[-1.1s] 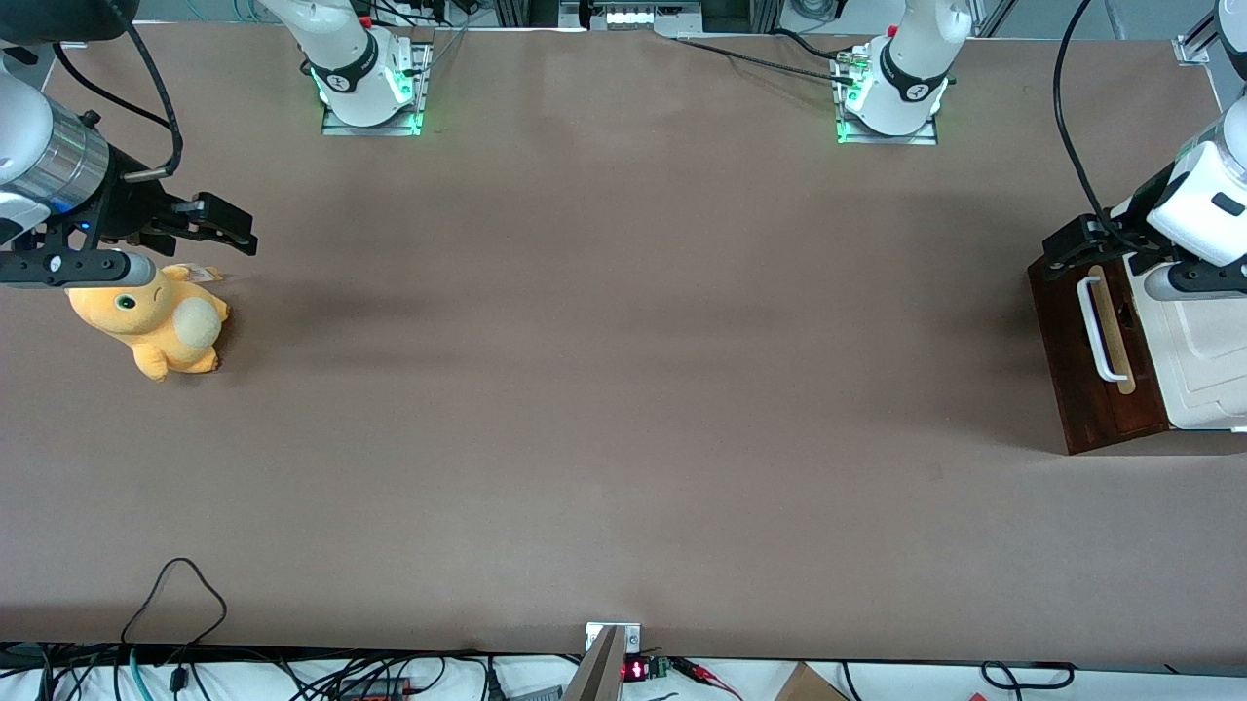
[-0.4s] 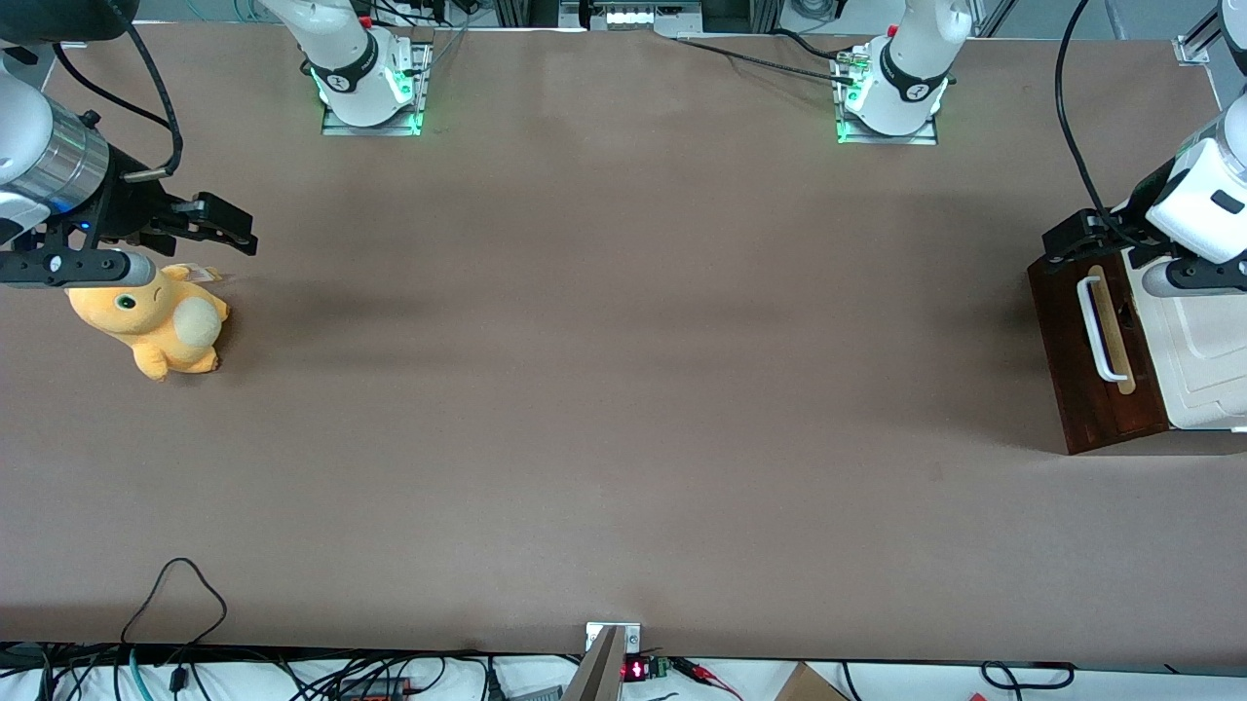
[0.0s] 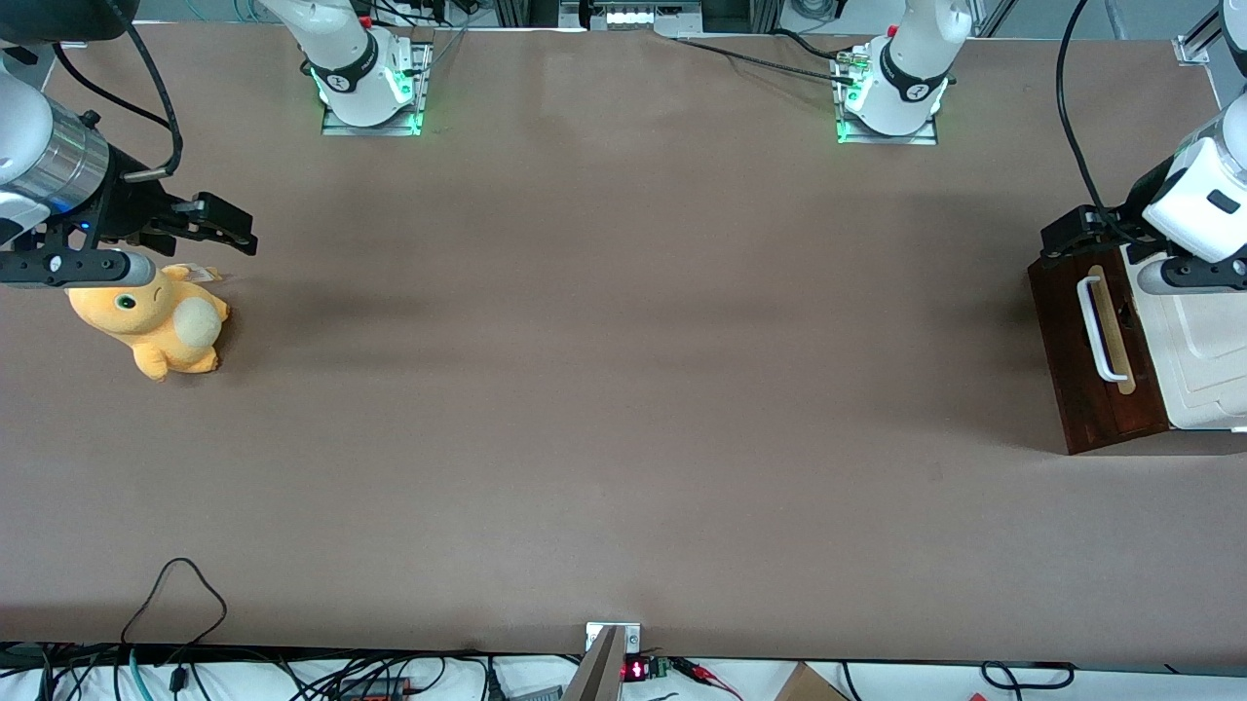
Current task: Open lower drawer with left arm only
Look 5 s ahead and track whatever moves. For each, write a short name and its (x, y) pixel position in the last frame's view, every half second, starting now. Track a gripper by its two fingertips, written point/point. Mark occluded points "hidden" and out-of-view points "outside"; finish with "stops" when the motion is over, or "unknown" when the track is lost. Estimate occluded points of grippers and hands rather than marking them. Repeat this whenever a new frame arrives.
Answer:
gripper: (1045, 261)/(1125, 258) (1040, 259)/(1120, 259) (1067, 265)/(1154, 262) (1051, 280)/(1137, 267) (1032, 295)/(1094, 281) (1043, 318)/(1096, 309) (1057, 319)/(1102, 309) (1063, 315)/(1102, 306) (1079, 313)/(1110, 306) (1093, 311)/(1107, 307) (1094, 311)/(1105, 308)

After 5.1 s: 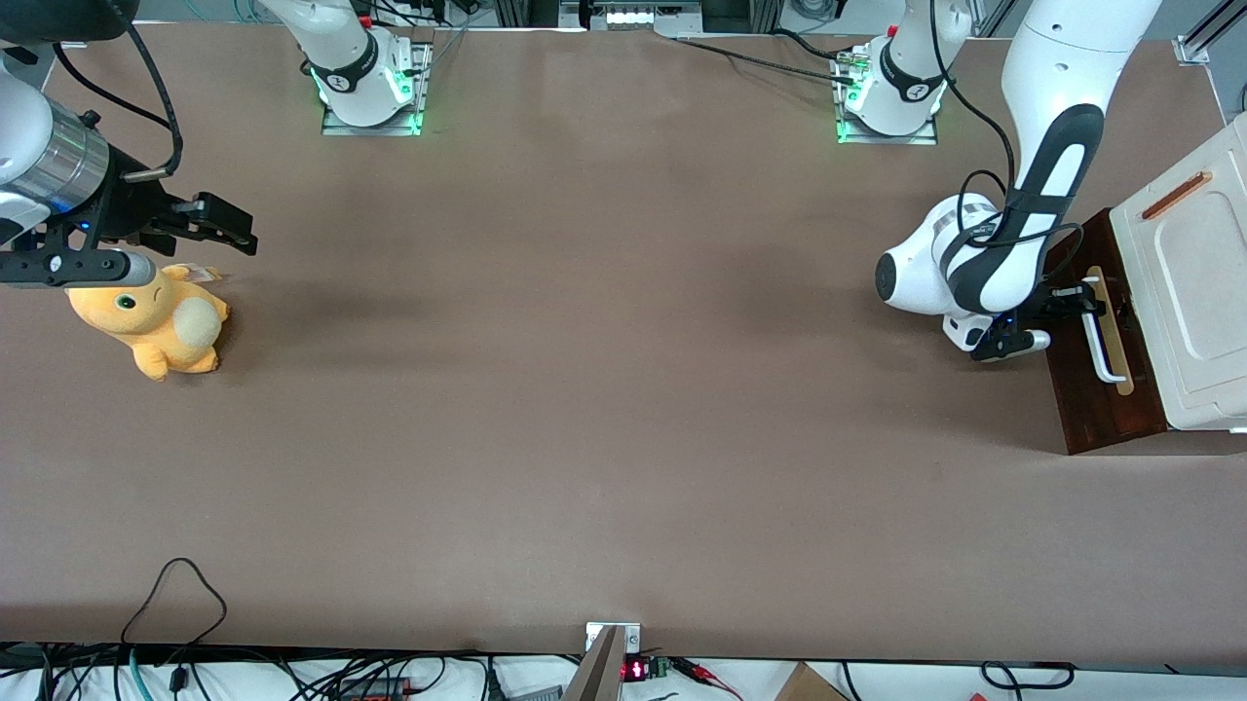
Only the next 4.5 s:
dark wooden drawer with white handle: (1136, 329) (1122, 332) (1103, 333) (1090, 333) stops
gripper: (1094, 311)/(1104, 308) (1072, 315)/(1082, 312) (1057, 317)/(1067, 314) (1036, 318)/(1046, 316) (1001, 326)/(1031, 318) (954, 329)/(1014, 313) (954, 317)/(1028, 299) (1038, 280)/(1116, 272) (1052, 266)/(1133, 261) (1052, 266)/(1133, 261)

